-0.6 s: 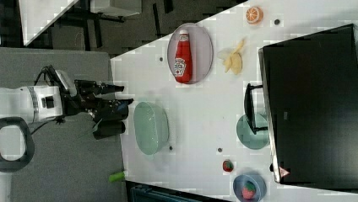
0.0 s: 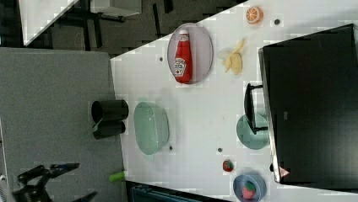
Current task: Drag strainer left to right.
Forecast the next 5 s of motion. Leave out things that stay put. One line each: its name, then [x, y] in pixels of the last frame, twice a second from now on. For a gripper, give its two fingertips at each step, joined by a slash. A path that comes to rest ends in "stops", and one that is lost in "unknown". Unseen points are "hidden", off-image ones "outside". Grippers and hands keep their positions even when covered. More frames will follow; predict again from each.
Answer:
green oval strainer: [150, 128] [150, 128] [150, 128] [150, 128] [151, 128] [153, 127] [156, 126] [161, 125] [172, 127] [182, 125] [193, 121]
black robot gripper: [79, 165]/[97, 193] [98, 147]/[115, 170] [118, 130]/[132, 147] [136, 123]/[145, 141] [152, 117]/[156, 136] [155, 116]/[159, 136] [159, 113]/[163, 135] [166, 111]/[168, 133] [178, 115]/[179, 139] [188, 110]/[189, 135] [202, 106]/[202, 132]

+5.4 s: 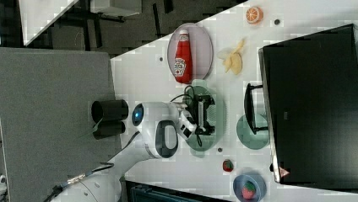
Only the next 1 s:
green oval strainer: [204, 118] [211, 119] [216, 121]
black robot gripper: [214, 103]/[215, 129] [222, 102]/[223, 130] [229, 102]/[231, 131]

